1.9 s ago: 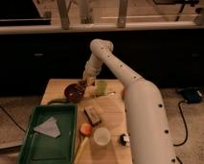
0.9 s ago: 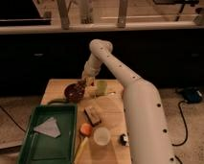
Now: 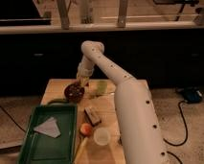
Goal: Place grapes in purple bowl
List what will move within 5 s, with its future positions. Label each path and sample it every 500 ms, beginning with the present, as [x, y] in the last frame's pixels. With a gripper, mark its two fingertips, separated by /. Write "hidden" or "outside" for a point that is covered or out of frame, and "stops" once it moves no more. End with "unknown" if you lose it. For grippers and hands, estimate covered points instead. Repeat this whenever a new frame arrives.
robot gripper: [80, 85]/[83, 87] [78, 86]/[81, 88] [77, 86]/[80, 88] [71, 84]/[86, 90] [69, 84]/[87, 90] stops

